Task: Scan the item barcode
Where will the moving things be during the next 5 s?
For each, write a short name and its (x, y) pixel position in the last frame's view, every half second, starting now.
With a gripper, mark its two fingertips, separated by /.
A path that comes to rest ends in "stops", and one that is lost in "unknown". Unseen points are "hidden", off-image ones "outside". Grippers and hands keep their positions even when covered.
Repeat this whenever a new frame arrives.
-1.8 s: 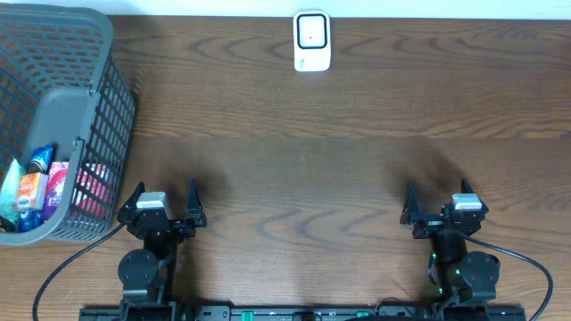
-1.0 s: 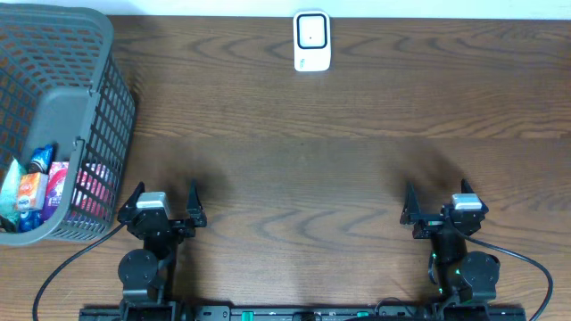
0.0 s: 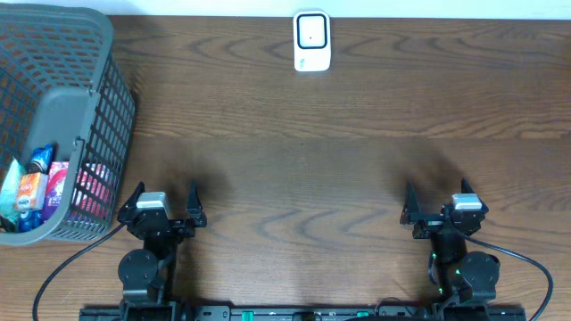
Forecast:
left gripper: (141, 182)/(193, 179) (141, 182)/(193, 179) (141, 182)/(193, 179) (141, 182)/(193, 179) (141, 182)/(193, 179) (141, 182)/(193, 179) (141, 182)/(193, 179) (109, 141)/(165, 141) (77, 100)/(137, 102) (52, 67)/(114, 71) outside

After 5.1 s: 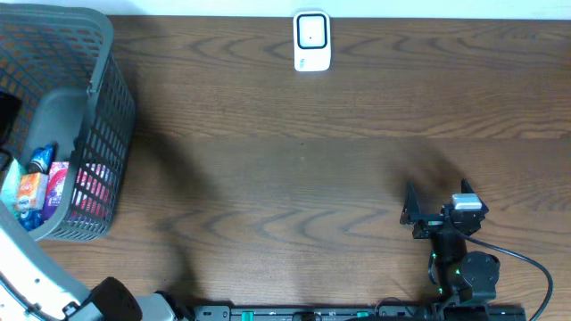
pink and purple packet: (78, 191) (78, 191) (78, 191) (76, 192) (74, 187) (35, 134) (162, 101) (267, 132) (284, 157) stops
small orange tissue pack: (31, 191) (31, 191) hidden hidden hidden (91, 195) hidden (91, 195) stops
left gripper: outside (2, 134)/(21, 143) (37, 149)/(61, 154) (46, 170)/(71, 174) (51, 170)/(66, 173) (16, 123)/(29, 128) (153, 94)/(164, 108) (273, 120)/(285, 132) (264, 114)/(291, 127) (32, 70)/(62, 96) (28, 145)/(51, 153)

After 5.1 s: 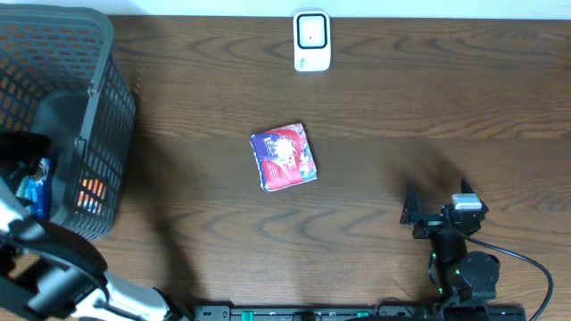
small orange tissue pack: (91, 195) (91, 195) (89, 194) hidden (64, 85) (183, 108) (302, 131) (350, 140) stops
left gripper: (27, 160)/(48, 164) (55, 177)/(79, 175) (70, 187)/(89, 189) (24, 117)/(43, 125) (53, 83)/(76, 95) (167, 98)/(188, 110) (281, 113)/(300, 124) (247, 93)/(268, 107) (18, 97)/(48, 113) (13, 161)/(39, 162) (16, 180)/(38, 178)

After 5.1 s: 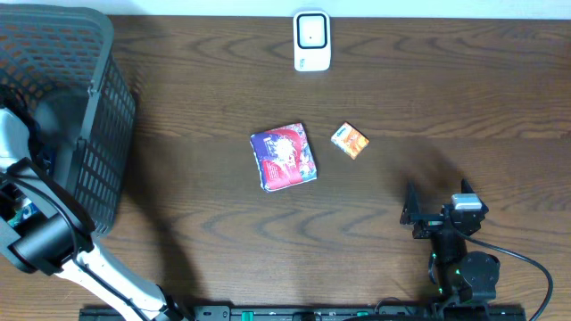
blue Oreo pack: (37, 188) (38, 188) (38, 188) (38, 188) (38, 188) (38, 188) (38, 188) (38, 188) (42, 187) (68, 167) (123, 110)
left gripper: (16, 183)/(37, 180) (21, 155)/(31, 157) (28, 112)/(37, 117) (245, 85)/(250, 90) (298, 109)/(302, 116) (119, 76)/(135, 99) (28, 116)/(53, 126) (43, 158)/(67, 155) (40, 172)/(60, 169) (64, 157)/(77, 159) (120, 102)/(131, 112)

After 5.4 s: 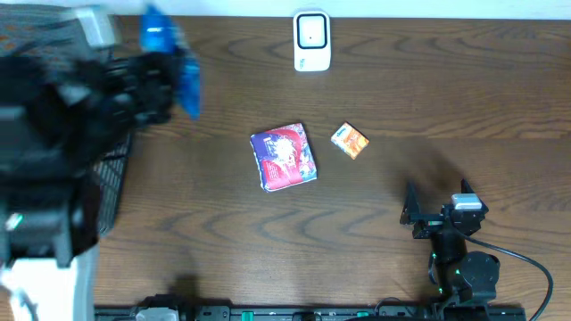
blue Oreo pack: (171, 61) (310, 96) (332, 125) stops
mint green wipes pack: hidden (33, 187) (33, 187) (33, 187) (33, 187) (33, 187) (37, 188) (49, 181) stops
left gripper: (170, 55)/(178, 71) (309, 86)/(319, 96) (323, 105)/(343, 114) (150, 34)/(170, 59) (0, 127)/(16, 130) (21, 164)/(48, 159) (35, 176)/(51, 172) (37, 155)/(47, 154) (32, 127)/(48, 129) (42, 147)/(61, 144) (53, 171)/(68, 166)

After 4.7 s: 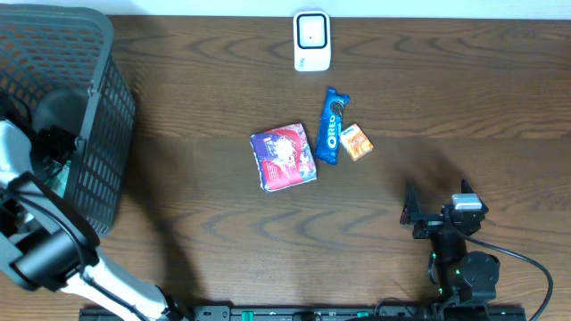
mint green wipes pack: (51, 183) (52, 183) (68, 162) (100, 159) (100, 159) (100, 159) (105, 151) (110, 142) (86, 101) (88, 47) (258, 82)
left gripper: (50, 168)/(70, 160) (55, 173)/(66, 169) (44, 132)/(53, 131) (33, 93)/(45, 100) (32, 98)/(48, 99) (62, 141)/(74, 124) (85, 150)/(92, 132) (98, 146)/(101, 137) (73, 108)/(79, 108) (79, 57)/(85, 68) (248, 75)/(253, 86)

